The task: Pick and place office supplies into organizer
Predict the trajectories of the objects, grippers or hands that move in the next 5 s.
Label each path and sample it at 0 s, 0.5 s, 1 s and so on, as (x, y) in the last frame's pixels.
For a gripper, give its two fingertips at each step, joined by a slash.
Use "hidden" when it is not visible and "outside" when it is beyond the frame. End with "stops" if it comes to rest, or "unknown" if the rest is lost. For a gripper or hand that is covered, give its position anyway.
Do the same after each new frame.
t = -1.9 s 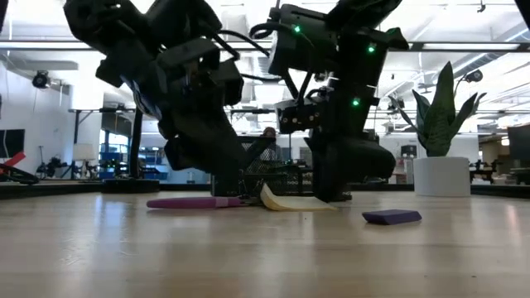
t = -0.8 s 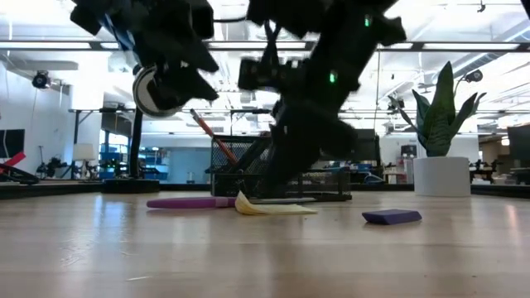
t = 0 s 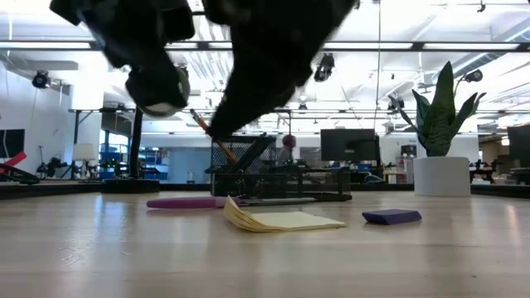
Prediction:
yellow sticky note pad: (280, 219) (280, 219) (280, 219) (280, 219) (280, 219) (280, 219) (294, 221) (303, 223) (297, 217) (287, 207) (248, 186)
robot's left gripper: (186, 102)/(181, 81) (197, 158)/(195, 132) (214, 186)/(220, 159) (230, 206)/(241, 189) (228, 195)/(241, 177) (230, 203)/(244, 184) (237, 218)/(252, 195) (235, 219)/(250, 195) (242, 212)/(257, 188) (250, 228)/(266, 202) (221, 187)/(222, 186)
robot's right gripper: (213, 140)/(216, 143) (337, 181)/(331, 178) (330, 185)/(325, 184) (330, 186)/(325, 185) (328, 188)/(323, 186) (316, 184)/(311, 183) (316, 185)/(312, 185) (352, 210)/(345, 209) (348, 227)/(343, 225) (335, 225)/(331, 224) (310, 162)/(310, 160)

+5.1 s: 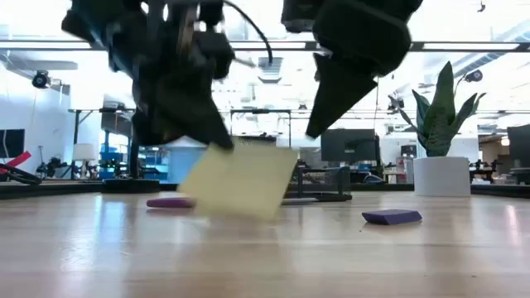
yellow sticky note pad: (240, 181) (270, 80) (291, 102) (308, 125) (307, 150) (307, 175) (306, 190) (306, 190) (306, 190) (310, 190) (312, 190)
robot's left gripper: (228, 157)/(229, 156) (254, 71)/(254, 71) (283, 84)/(283, 84) (308, 106)/(308, 106) (307, 152)/(307, 152) (311, 158)/(311, 158) (302, 125)/(303, 123) (206, 132)/(204, 127) (188, 164)/(195, 160) (226, 168)/(234, 166) (204, 142)/(209, 137)
robot's right gripper: (309, 139)/(310, 138) (350, 100)/(355, 100) (399, 91)/(406, 93) (410, 95)/(417, 97) (412, 97)/(420, 99) (413, 97)/(420, 99) (416, 103)/(422, 103) (361, 139)/(364, 139) (301, 138)/(304, 139) stops

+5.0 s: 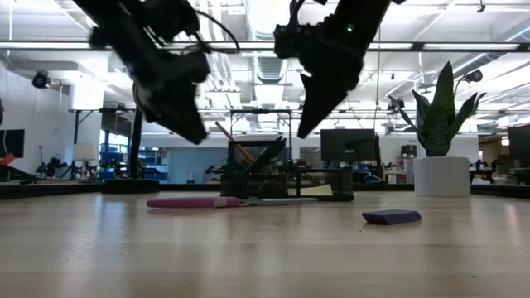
purple-handled scissors: (224, 202) (224, 202) (224, 202) (227, 203) (227, 188) (222, 151) (217, 114) (233, 41) (258, 98) (258, 120) (263, 145)
robot's left gripper: (204, 142)/(209, 137) (166, 160)/(171, 151) (145, 181)/(149, 172) (141, 168)/(143, 158) (138, 145)/(139, 132) (142, 136)/(142, 122) (148, 111)/(147, 95) (152, 94)/(152, 79) stops
robot's right gripper: (300, 138)/(301, 138) (247, 153)/(246, 150) (194, 166)/(202, 167) (184, 197)/(192, 194) (195, 210)/(199, 206) (200, 217)/(201, 215) (198, 115)/(202, 115) (222, 22)/(227, 24) (255, 73)/(259, 75) (250, 93)/(254, 95) (252, 115)/(257, 116)

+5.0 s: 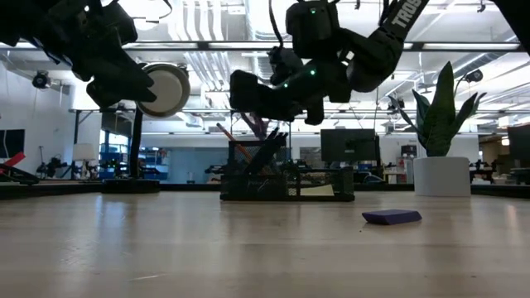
purple-handled scissors: (263, 145) (248, 144) stops
purple eraser: (392, 217) (392, 217) (392, 217) (392, 217) (392, 217) (392, 217) (392, 217) (361, 208) (307, 172) (275, 143) (272, 154)
robot's left gripper: (154, 95)/(151, 82) (154, 95)/(152, 83) (152, 98)/(153, 82) (150, 112)/(154, 95) (182, 74)/(182, 48) (183, 66)/(181, 38) (182, 70)/(180, 42) (182, 69)/(179, 42) (179, 62)/(175, 35) (168, 84)/(165, 59) (168, 84)/(165, 60)
robot's right gripper: (252, 115)/(257, 116) (234, 108)/(250, 110) (277, 82)/(293, 86) (414, 135)/(394, 130) (419, 211)/(382, 199) (407, 218)/(367, 209) (418, 228)/(376, 220) (390, 222)/(379, 219) (291, 158)/(290, 157) (271, 145)/(272, 145) (260, 147)/(261, 146)

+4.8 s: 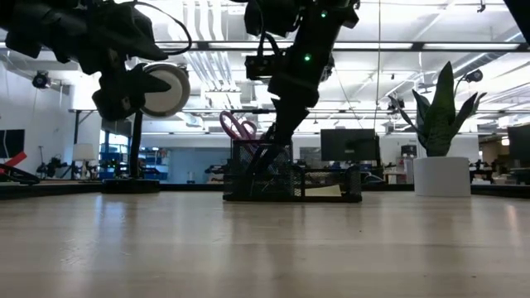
purple eraser: (279, 144) (263, 170) (260, 176) (258, 183) stops
robot's right gripper: (275, 147)/(276, 147) (255, 168)/(256, 167) (248, 164)/(251, 162) (268, 151)/(272, 148) (507, 133)/(475, 135) outside outside outside outside outside outside

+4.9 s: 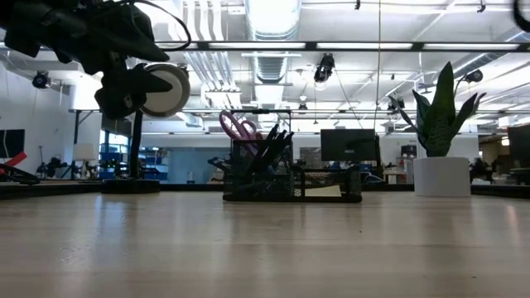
yellow sticky note pad: (320, 191) (320, 191) (320, 191) (320, 191) (320, 190) (320, 190) (323, 191) (331, 191) stops
purple-handled scissors: (248, 144) (248, 144) (248, 144) (249, 144) (251, 145) (251, 145) (253, 145) (257, 144) stops
purple eraser: (258, 185) (258, 185) (258, 185) (258, 185) (259, 185) (259, 185) (261, 186) (267, 186) stops
black mesh desk organizer: (287, 175) (287, 175) (287, 175) (288, 175) (290, 175) (290, 175) (293, 175) (301, 175) stops
robot's left gripper: (169, 84)/(166, 60) (171, 85)/(169, 62) (171, 85)/(169, 62) (171, 85)/(168, 62) (171, 85)/(168, 62) (171, 85)/(168, 62) (171, 85)/(168, 62) (178, 24)/outside outside outside outside
robot's right gripper: outside (334, 112)/(334, 112) (258, 142)/(258, 142) (273, 159)/(273, 159) (272, 156)/(272, 156) (278, 170)/(278, 170) (287, 176)/(294, 172) (282, 122)/(285, 119) (289, 33)/(294, 40) outside outside

